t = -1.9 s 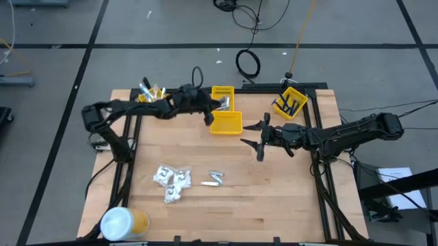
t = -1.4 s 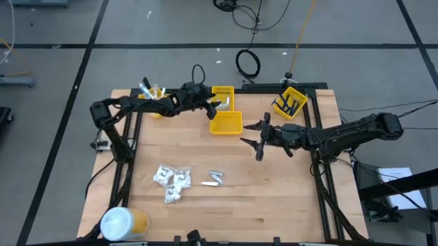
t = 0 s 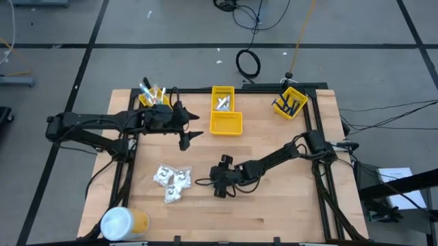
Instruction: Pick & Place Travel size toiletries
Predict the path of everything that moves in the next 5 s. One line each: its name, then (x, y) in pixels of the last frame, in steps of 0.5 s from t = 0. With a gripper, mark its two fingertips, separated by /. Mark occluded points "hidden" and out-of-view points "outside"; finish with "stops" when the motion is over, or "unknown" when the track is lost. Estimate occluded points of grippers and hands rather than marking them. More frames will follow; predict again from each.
silver nail clipper: hidden hidden (206, 156) (220, 106) (219, 105) hidden (221, 101) stops
silver nail clipper: hidden hidden (206, 157) (220, 107) (219, 107) hidden (223, 106) stops
silver nail clipper: (210, 184) (211, 188) (210, 189) (210, 189) (210, 189) (210, 189) (210, 189) (210, 189) hidden hidden (223, 99)
robot's left gripper: (200, 118)/(203, 132) (200, 118)/(203, 131) (201, 123)/(203, 138) (203, 129)/(204, 143) (207, 130)/(208, 145) (208, 161)/(202, 173) (210, 183)/(203, 195) (209, 184)/(204, 192) (204, 172)/(204, 173) (217, 120)/(217, 121) (224, 101)/(224, 101)
robot's right gripper: (211, 180)/(213, 171) (214, 177)/(215, 175) (209, 155)/(209, 153) (220, 104)/(221, 103) (218, 100)/(223, 93) (212, 115)/(215, 106) (215, 130)/(217, 121) (218, 142)/(218, 131) (226, 143)/(227, 132) (233, 146)/(234, 135) (235, 138)/(238, 128)

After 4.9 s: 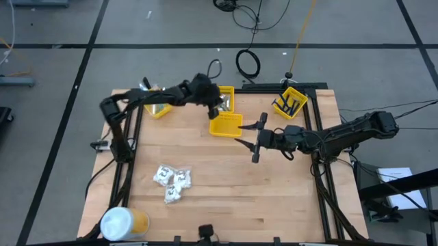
white floss pick packet: (164, 175) (164, 175) (164, 175) (164, 175) (170, 171) (177, 168) (186, 159) (199, 143) (212, 126) (217, 120) (224, 120)
robot's left gripper: (222, 102)/(223, 102) (221, 96)/(223, 100) (190, 113)/(193, 122) (162, 156)/(167, 164) (160, 169)/(165, 175) (165, 173)/(166, 173) (195, 147)/(195, 147) (207, 130)/(207, 130) (212, 129)/(212, 130) (209, 124)/(212, 134) (192, 118)/(197, 130)
robot's right gripper: (235, 138)/(238, 127) (235, 140)/(237, 129) (235, 139)/(237, 129) (239, 145)/(241, 135) (240, 146)/(242, 135) (240, 145)/(242, 135) (233, 137)/(235, 127) (212, 141)/(214, 130) (210, 133)/(213, 126) (213, 129)/(214, 128) (229, 124)/(230, 123)

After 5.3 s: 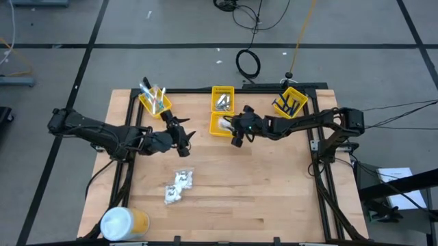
white floss pick packet: (173, 193) (173, 193) (173, 193) (173, 192) (183, 169) (202, 143) (208, 139) (212, 133) (223, 125) stops
robot's left gripper: (191, 119)/(196, 130) (189, 153)/(190, 164) (176, 187)/(174, 198) (171, 191)/(170, 197) (183, 174)/(183, 175) (206, 143)/(206, 144) (212, 142)/(212, 142) (212, 142)/(212, 143) (203, 132)/(206, 141) (191, 135)/(195, 146) (187, 157)/(189, 168)
robot's right gripper: (227, 126)/(229, 120) (226, 125)/(232, 113) (225, 131)/(230, 119) (225, 131)/(229, 120) (223, 136)/(227, 125) (214, 144)/(215, 133) (214, 145)/(214, 135) (214, 140)/(214, 139) (227, 125)/(227, 125) (233, 123)/(234, 120) (226, 126)/(233, 114)

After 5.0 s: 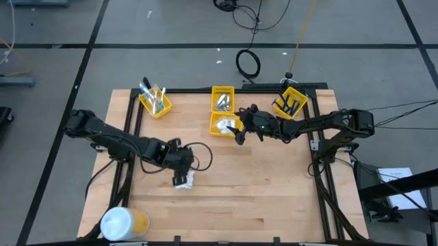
white floss pick packet: (184, 178) (184, 178) (185, 178) (200, 157) (211, 145) (220, 138) (226, 130) (231, 122) (229, 124) (232, 131) (233, 133)
robot's left gripper: (187, 157)/(189, 168) (181, 167)/(183, 177) (179, 173)/(180, 178) (197, 153)/(197, 153) (211, 132)/(211, 132) (216, 136)/(216, 136) (217, 130)/(218, 136) (214, 131)/(216, 144) (211, 129)/(215, 141) (202, 125)/(207, 137) (175, 128)/(177, 141)
robot's right gripper: (226, 126)/(233, 114) (225, 130)/(231, 116) (225, 130)/(230, 116) (223, 132)/(228, 119) (222, 141)/(224, 127) (221, 136)/(223, 127) (225, 127)/(225, 127) (236, 117)/(236, 117) (231, 121)/(231, 120) (227, 128)/(231, 118) (240, 134)/(240, 121)

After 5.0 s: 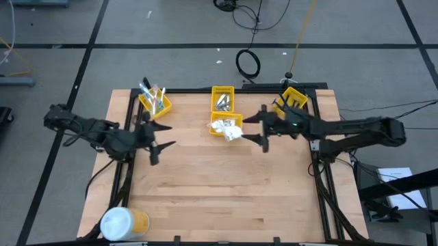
robot's left gripper: (175, 128)/(177, 141) (166, 139)/(166, 151) (160, 140)/(157, 152) (168, 146)/(166, 158) (169, 148)/(167, 160) (169, 145)/(168, 156) stops
robot's right gripper: (240, 134)/(240, 121) (269, 133)/(269, 120) (280, 137)/(280, 123) (276, 136)/(278, 123) (272, 147)/(273, 134) (272, 153)/(271, 141) stops

